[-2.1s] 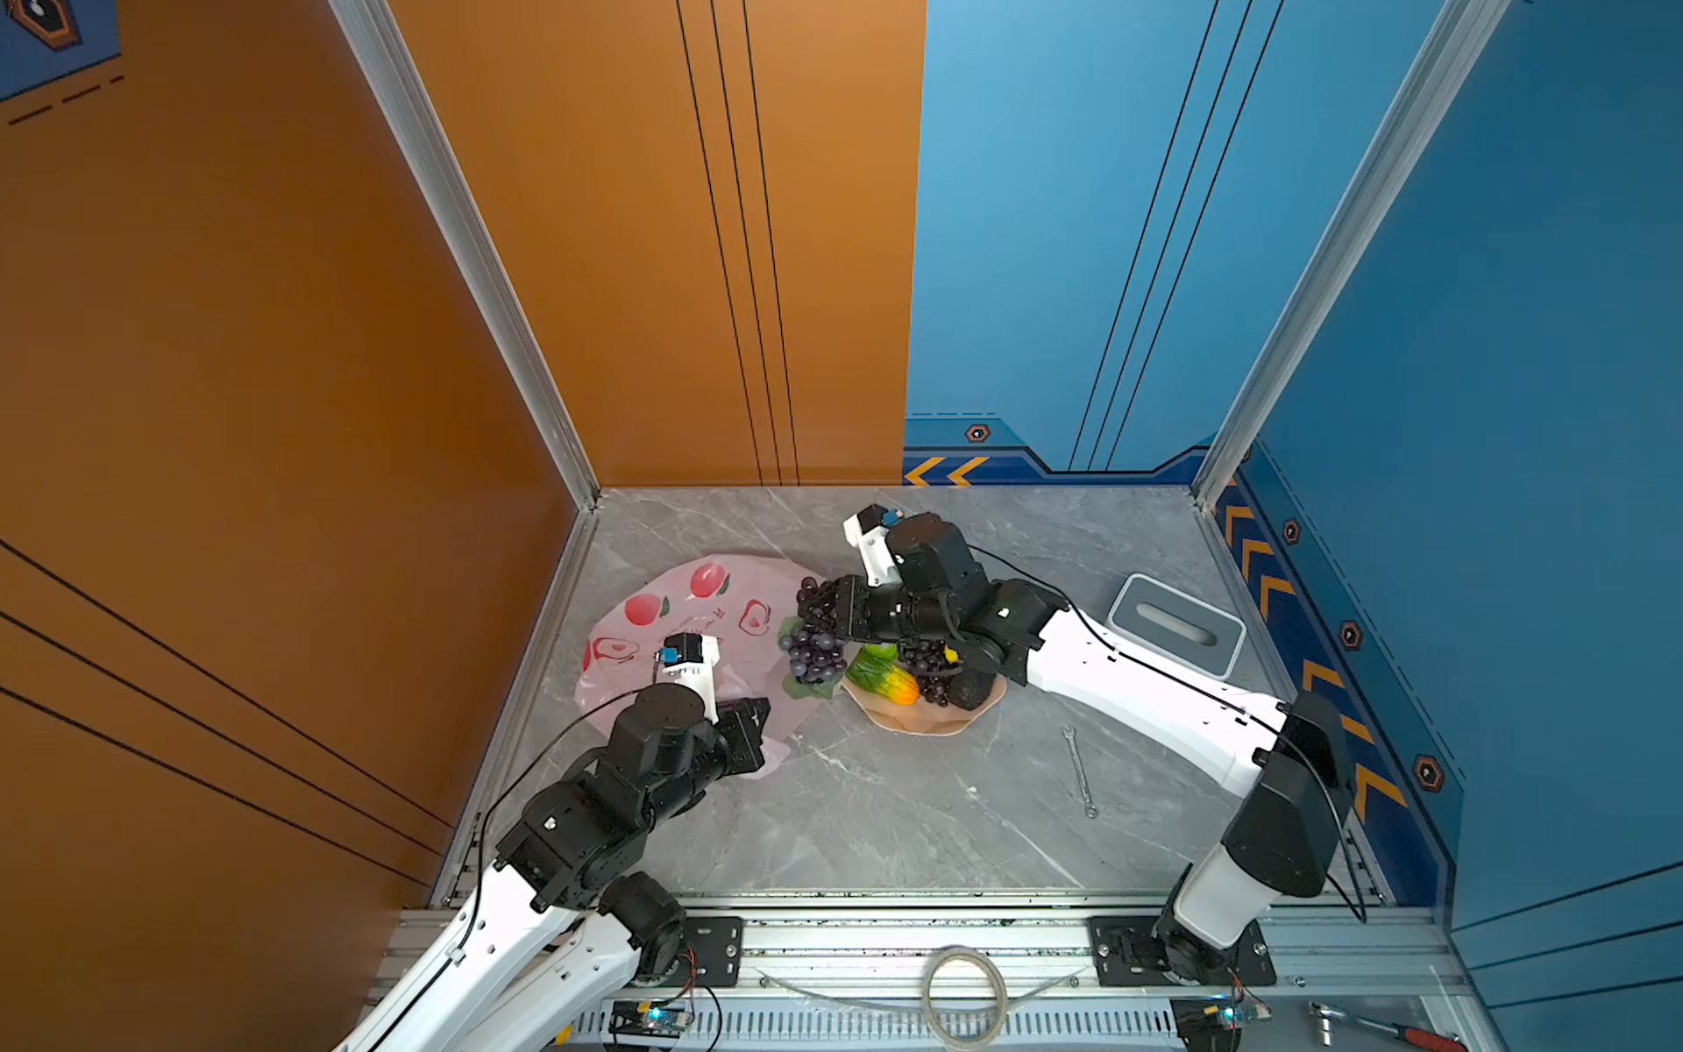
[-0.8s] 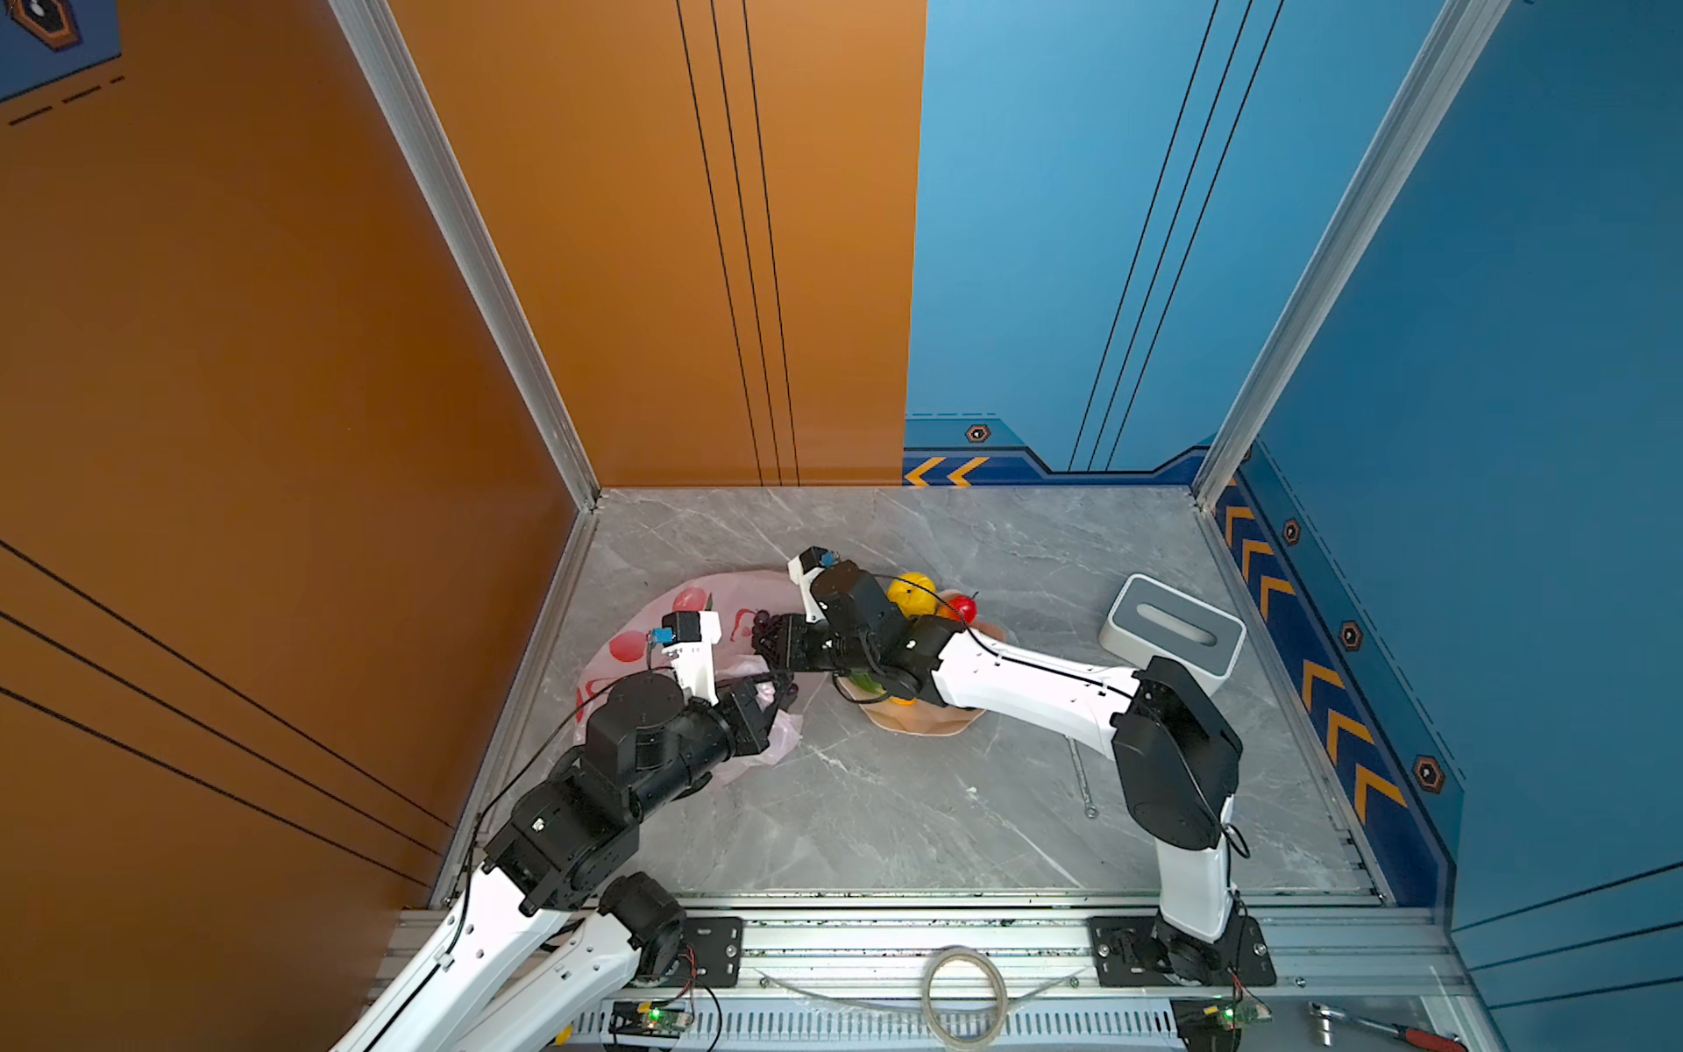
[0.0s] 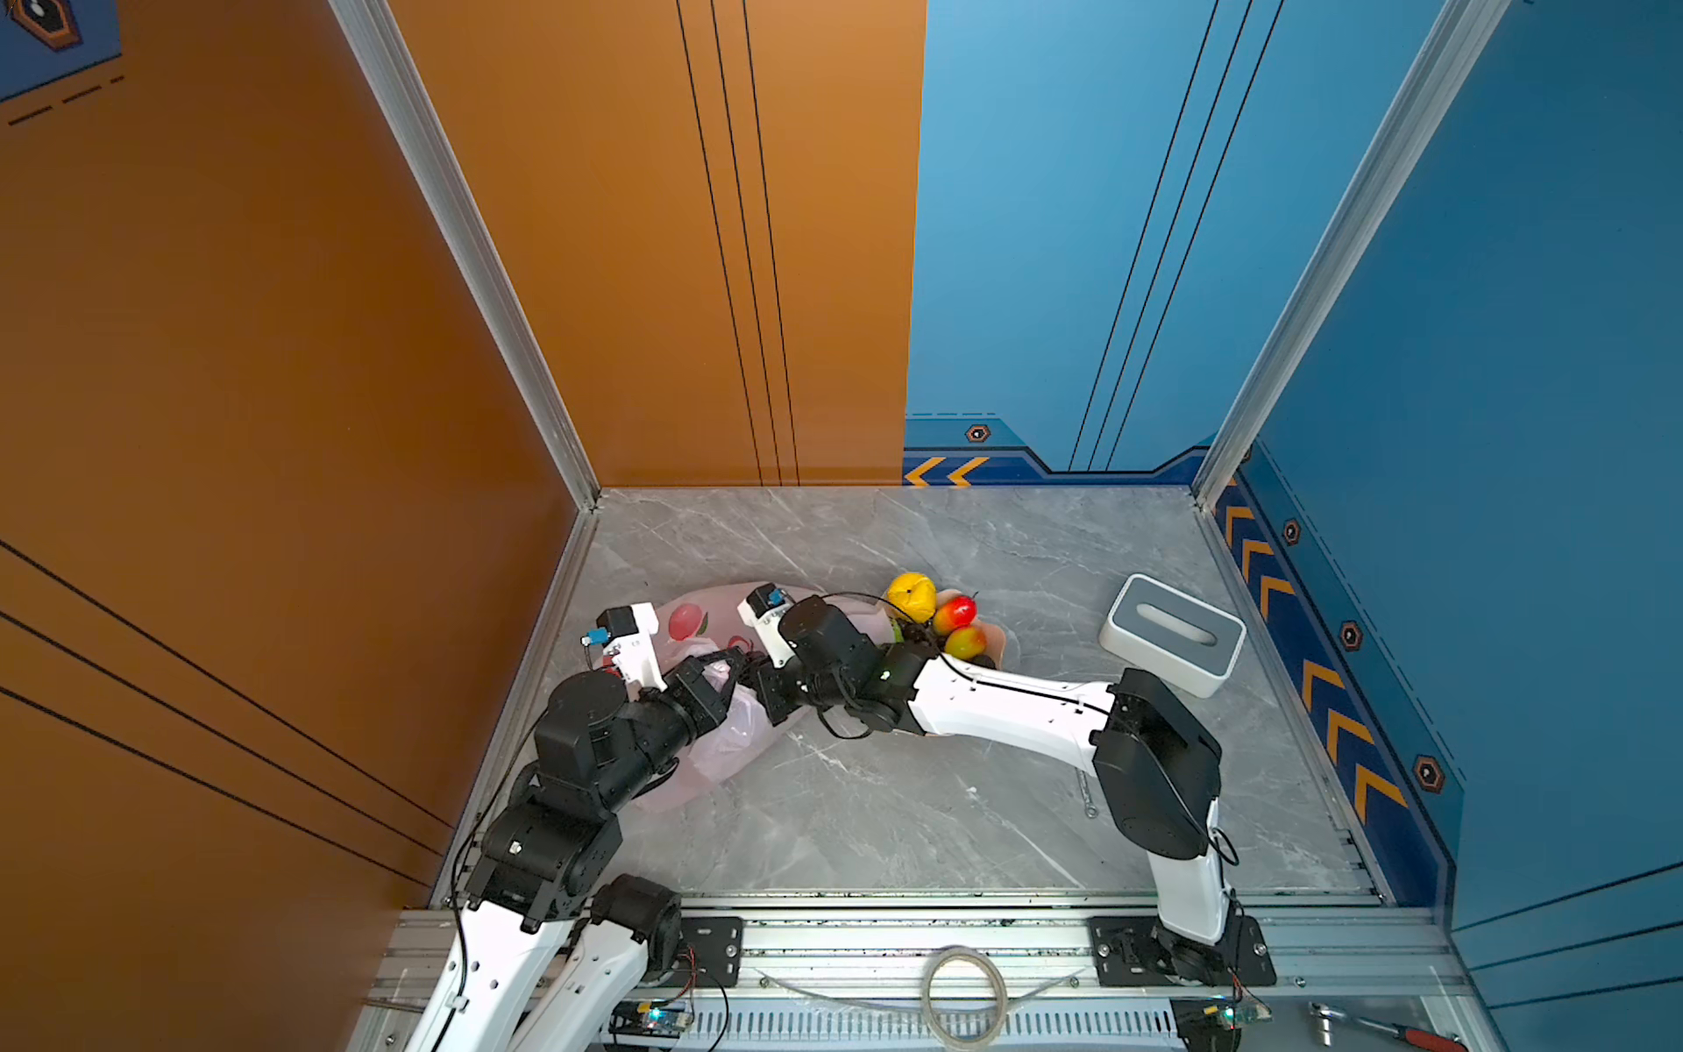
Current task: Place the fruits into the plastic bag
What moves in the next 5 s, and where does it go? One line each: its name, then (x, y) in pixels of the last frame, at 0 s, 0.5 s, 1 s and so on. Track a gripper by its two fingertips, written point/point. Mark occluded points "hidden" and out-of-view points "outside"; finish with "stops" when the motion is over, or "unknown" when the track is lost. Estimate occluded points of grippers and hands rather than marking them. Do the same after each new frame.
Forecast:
robot's left gripper: (740, 652)/(741, 652) (723, 642)/(723, 642) (741, 634)/(741, 634) (749, 685)/(749, 685) (751, 691)/(751, 690) (756, 693)/(756, 693) (781, 706)/(782, 705) (799, 714)/(800, 714) (788, 709)/(789, 709) (765, 694)/(766, 694) (761, 692)/(761, 691)
robot's right gripper: (731, 686)/(744, 680) (724, 741)/(735, 729) (751, 672)/(766, 663) (746, 676)/(761, 667) (719, 730)/(732, 721) (678, 713)/(693, 707) (693, 670)/(707, 670) (721, 641)/(734, 645) (706, 644)/(736, 649) (671, 658)/(716, 659) (689, 657)/(741, 656)

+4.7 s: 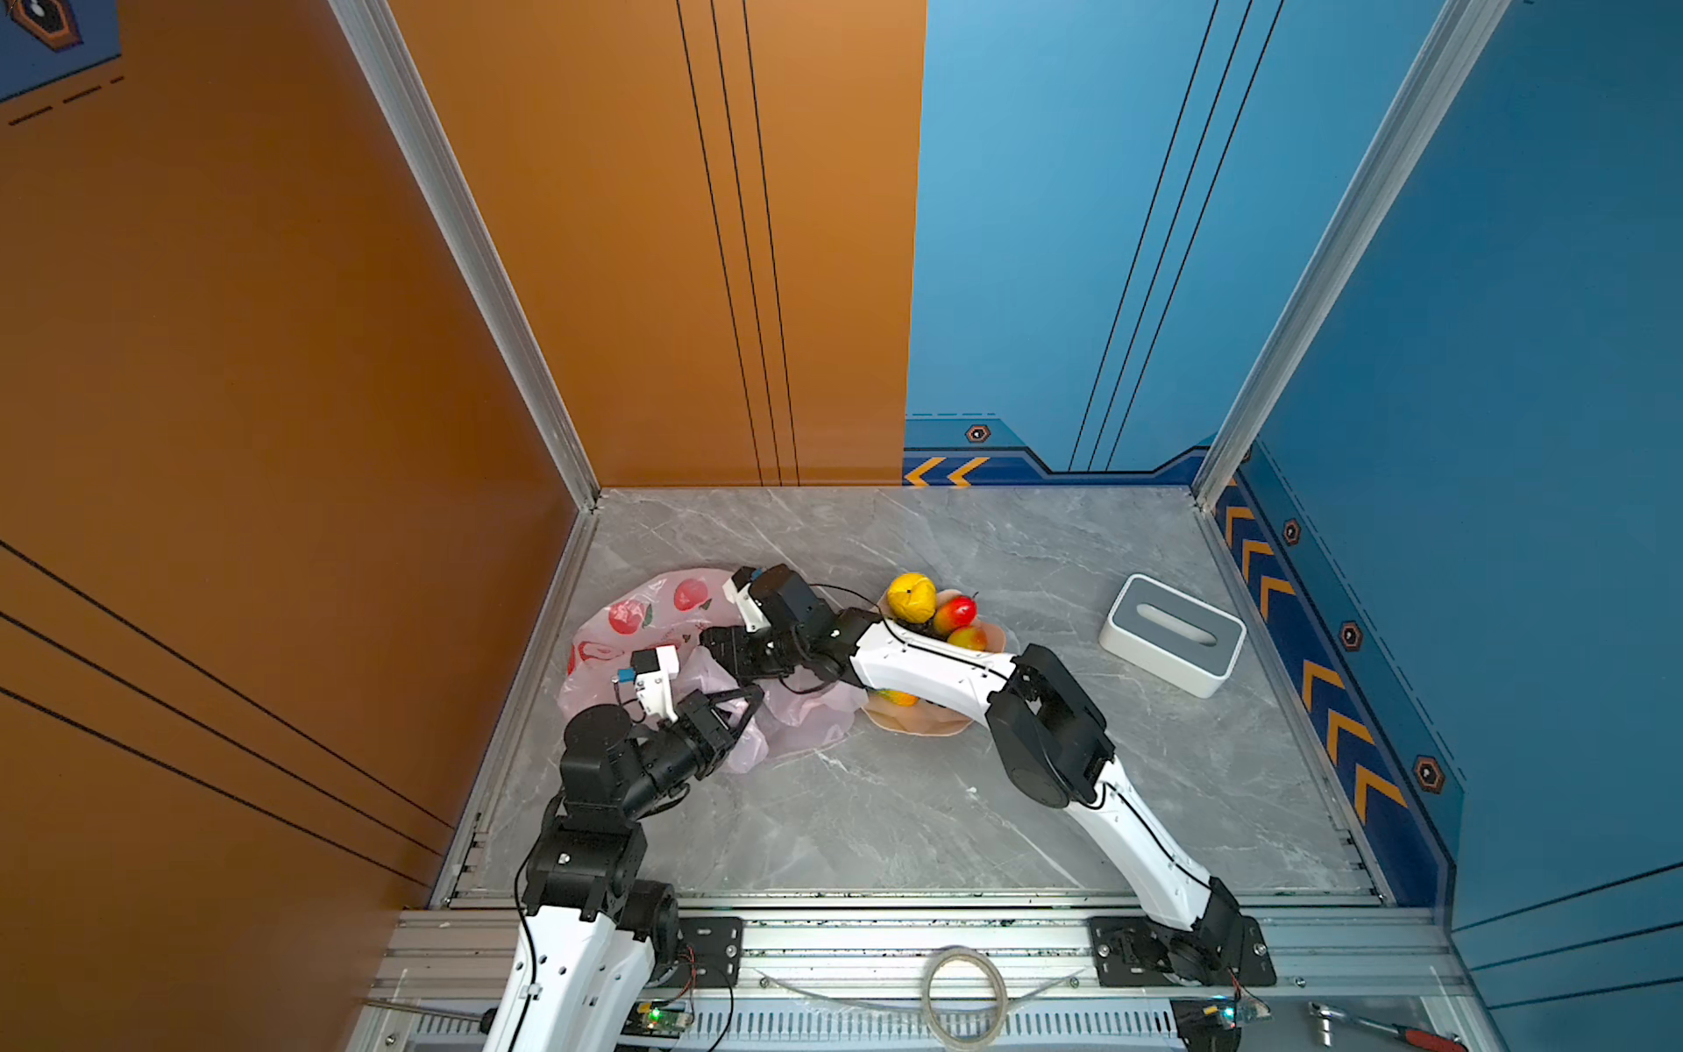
robot's left gripper: (761, 691)/(761, 691) (761, 691)/(761, 691) (759, 691)/(760, 691) (758, 692)/(758, 692) (758, 695)/(758, 694) (757, 696)/(757, 695) (757, 703)/(757, 703) (757, 725)/(757, 725) stops
robot's right gripper: (684, 663)/(734, 662) (698, 664)/(752, 661) (732, 641)/(793, 631) (767, 681)/(826, 664) (778, 713)/(820, 683) (791, 726)/(825, 698) (810, 710)/(812, 708) (796, 644)/(798, 643) (778, 660)/(822, 628) (815, 697)/(878, 676) (806, 687)/(858, 714)

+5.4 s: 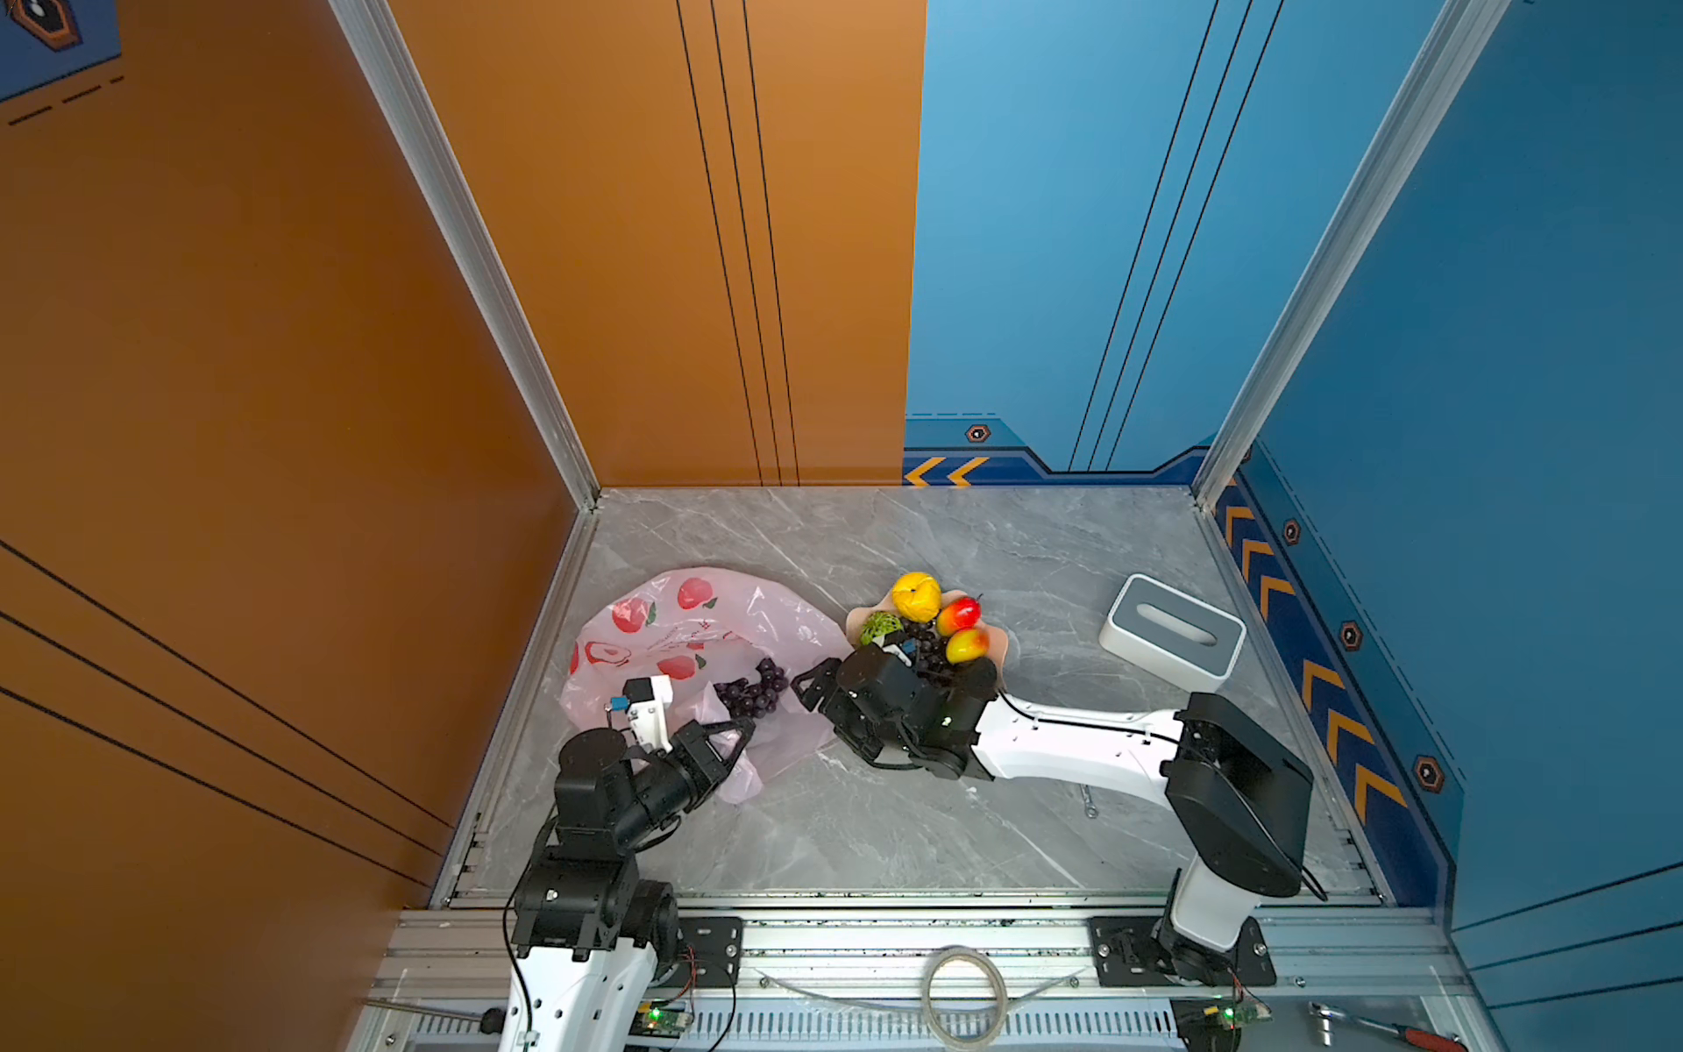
pink plastic bag: (710, 671) (705, 671) (708, 670) (714, 667) (726, 661) (735, 658) (738, 661) (742, 663) (751, 663) (743, 666) (738, 668)
round yellow fruit: (915, 594) (901, 595) (881, 597) (878, 597) (875, 597) (873, 597) hidden hidden (881, 597) stops
red mango: (957, 613) (944, 606) (923, 600) (923, 600) hidden hidden hidden (923, 600) stops
robot's left gripper: (751, 724)/(751, 724) (750, 726)/(750, 726) (750, 731)/(750, 731) (750, 734)/(750, 733) (750, 739)/(751, 739) (701, 712)/(701, 712) (718, 724)/(718, 724) (717, 708)/(717, 708) (727, 717)/(728, 717) (740, 733)/(741, 733) (741, 733)/(742, 733)
robot's right gripper: (798, 683)/(837, 720) (805, 687)/(841, 723) (819, 694)/(820, 696) (816, 640)/(817, 642) (810, 560)/(811, 562) (762, 542)/(762, 543) (826, 513)/(825, 551) (819, 596)/(838, 641) (868, 649)/(937, 628) (830, 684)/(878, 627) (841, 665)/(863, 628)

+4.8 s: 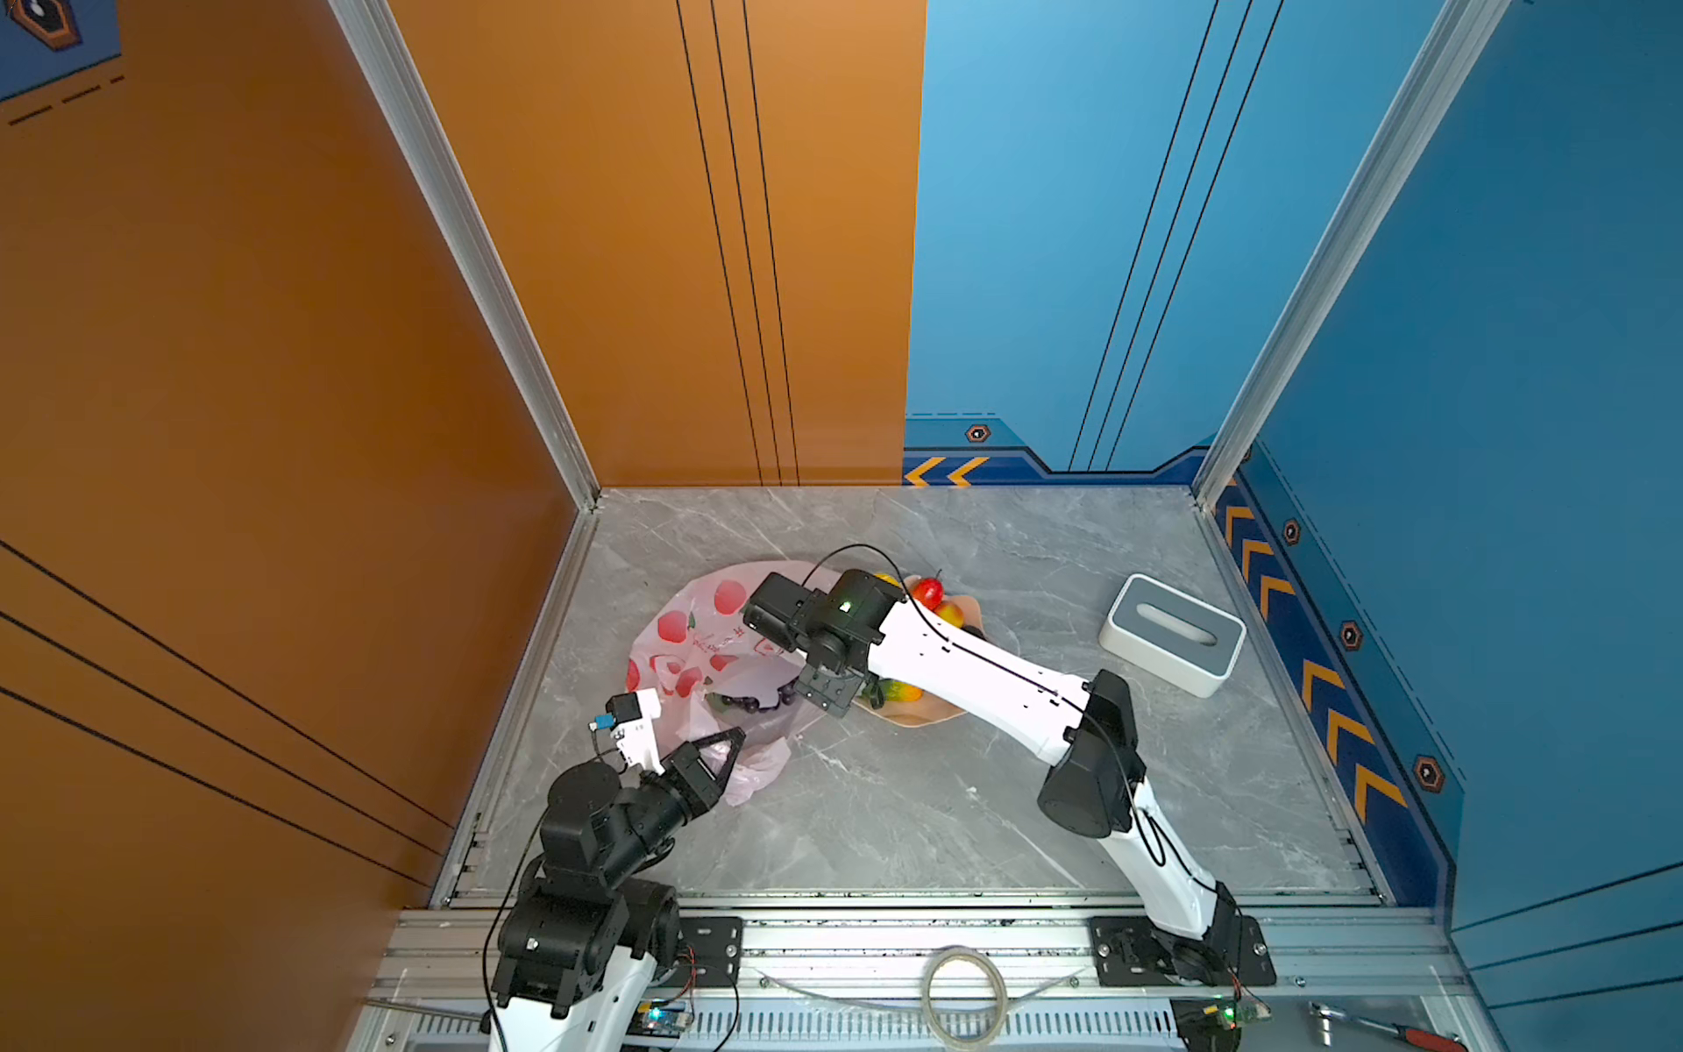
robot's left gripper: (742, 734)/(742, 734) (738, 730)/(738, 729) (730, 731)/(731, 731) (725, 720)/(725, 720) (760, 720)/(760, 719) (763, 712)/(764, 712) stops
robot's right gripper: (834, 689)/(867, 635) (852, 634)/(853, 631) (814, 550)/(816, 549) (765, 485)/(766, 485) (792, 499)/(829, 497) (850, 492)/(912, 483) (953, 565)/(1022, 561) (959, 639)/(1017, 633) (956, 655)/(1005, 648) (951, 660)/(993, 652) (950, 662)/(981, 657)

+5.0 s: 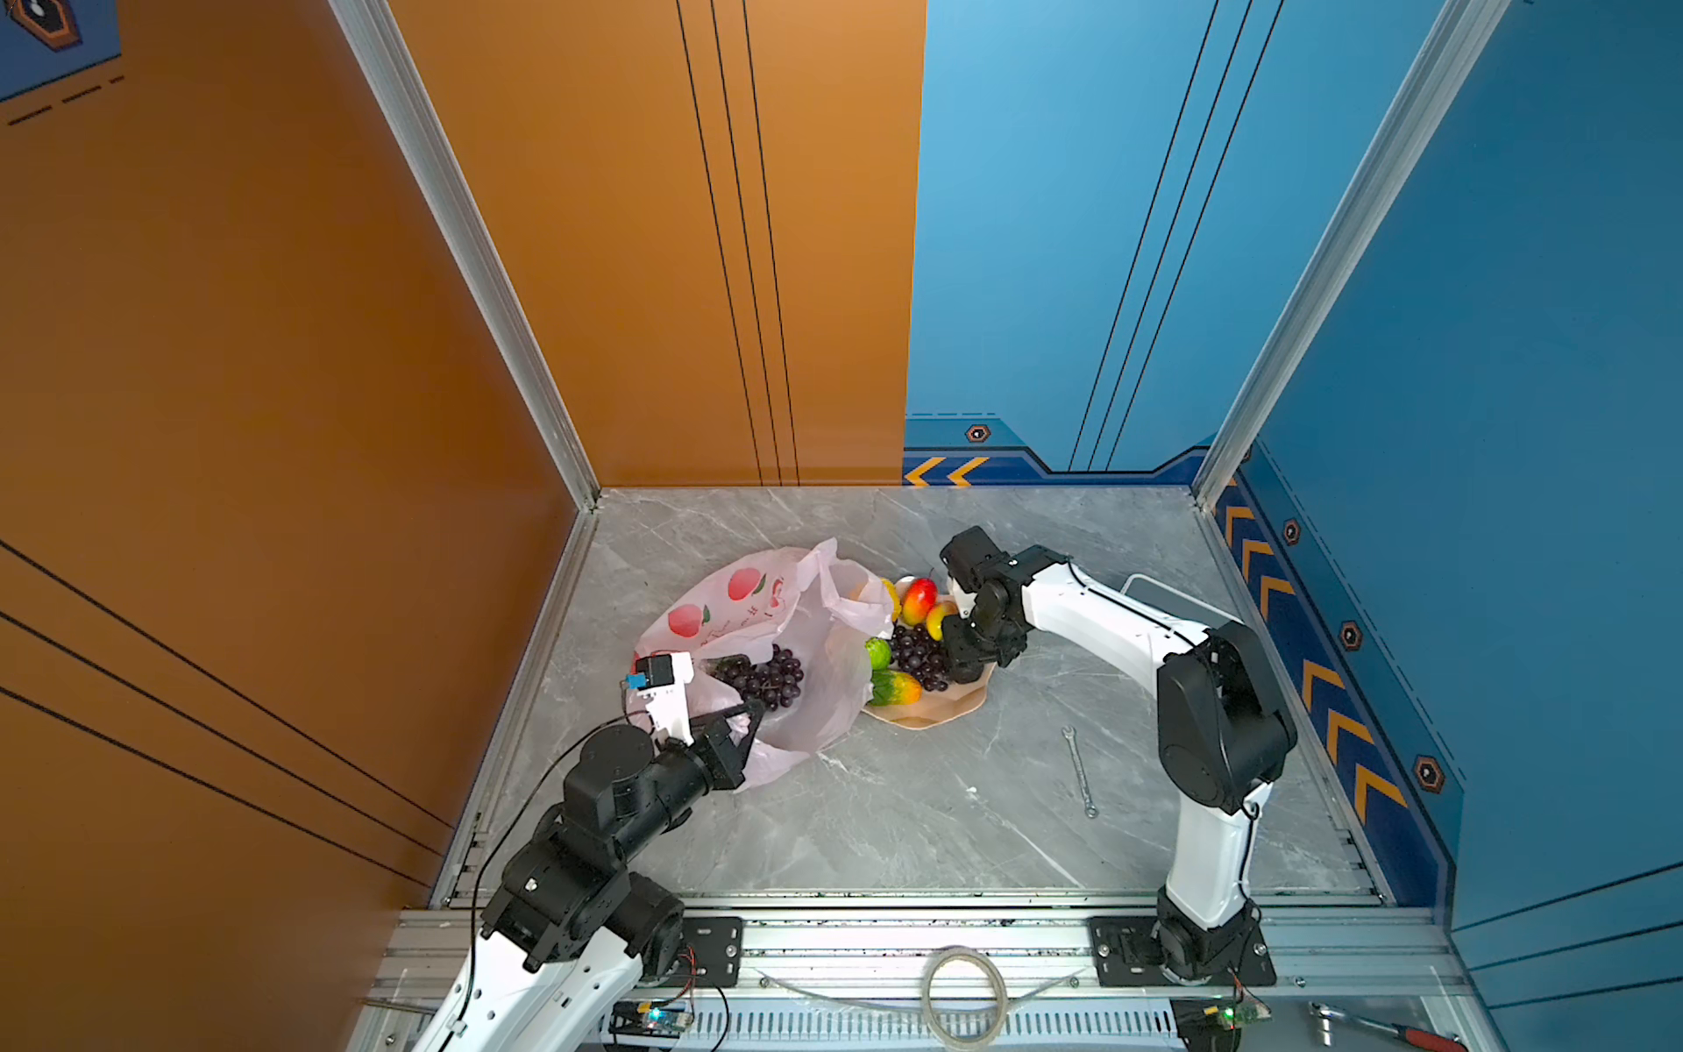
dark avocado: (963, 652) (960, 628) (957, 604) (885, 622) (823, 649) (803, 656) (791, 649) (779, 646) (778, 631) stops
robot's right gripper: (950, 662)/(981, 657) (954, 637)/(983, 632) (948, 611)/(977, 610) (875, 629)/(900, 625) (810, 666)/(836, 661) (789, 667)/(815, 662) (774, 668)/(800, 664) (766, 665)/(793, 660) (762, 629)/(790, 627) (772, 636)/(801, 633) (767, 640)/(810, 633)

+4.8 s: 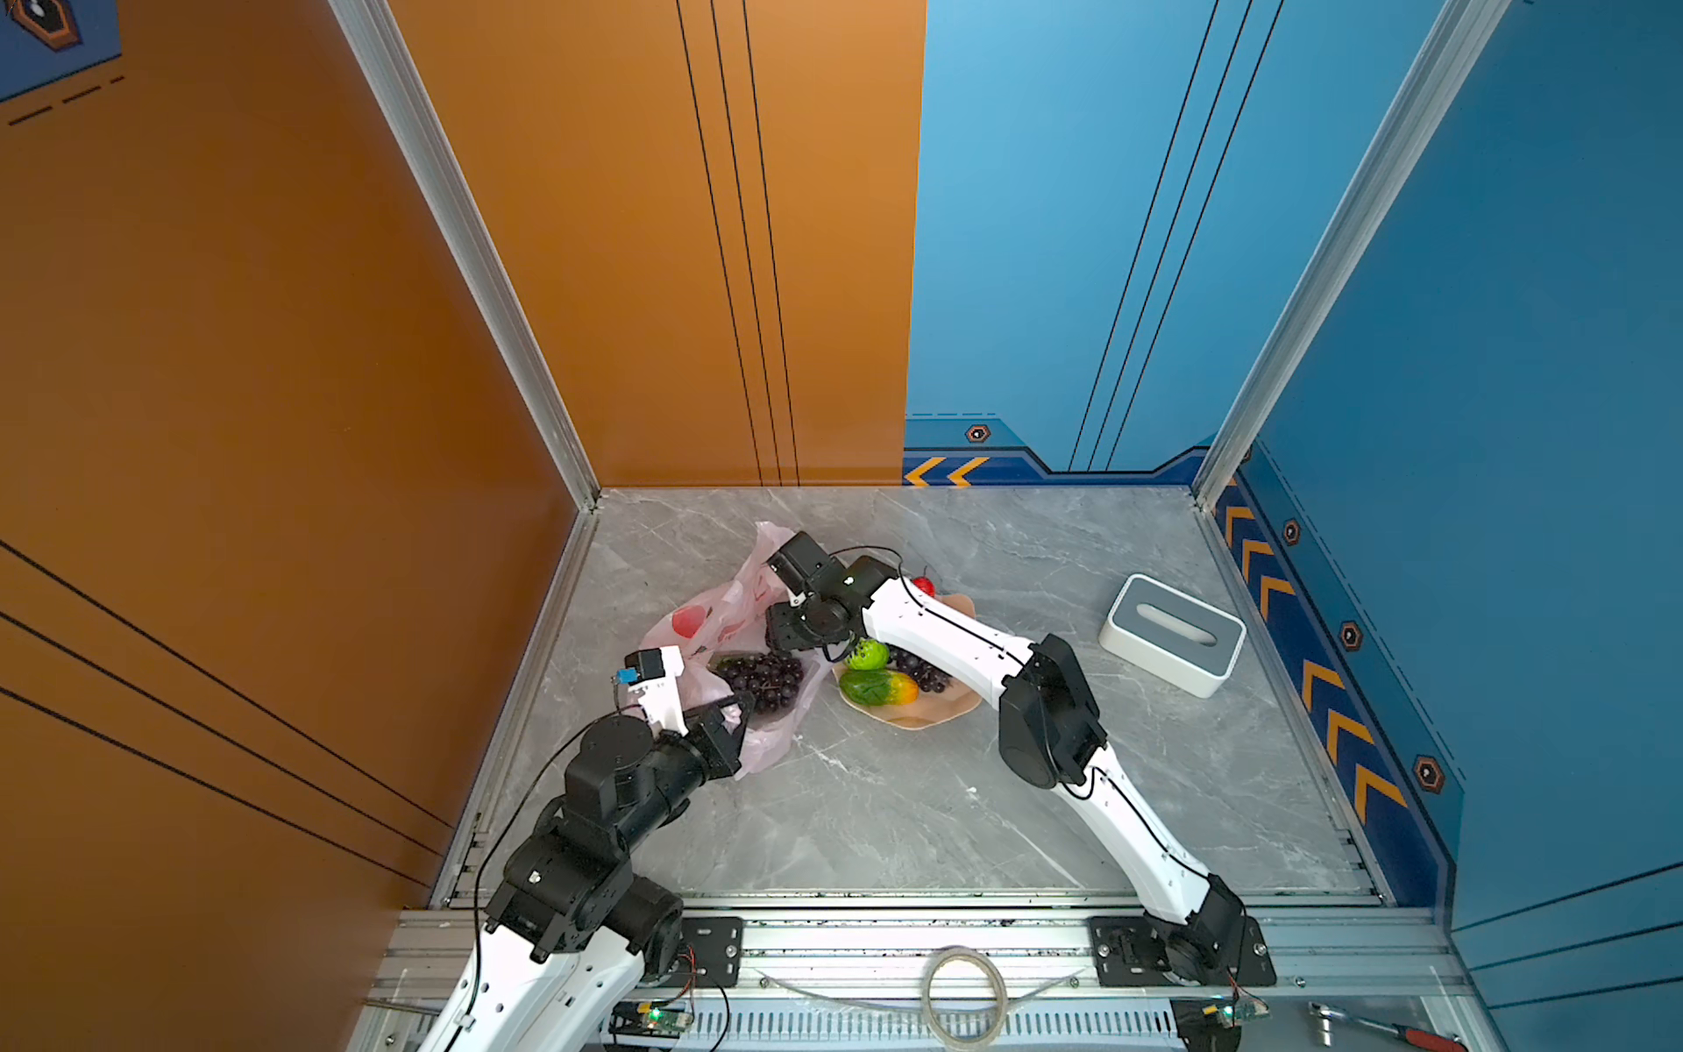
robot's right gripper: (771, 639)/(808, 634) (763, 644)/(811, 635) (737, 624)/(791, 613) (723, 591)/(778, 579) (790, 573)/(851, 560) (906, 622)/(977, 604) (950, 641)/(1021, 623) (947, 643)/(1009, 632) (938, 633)/(995, 624) (934, 628)/(981, 621) (929, 632)/(969, 625)

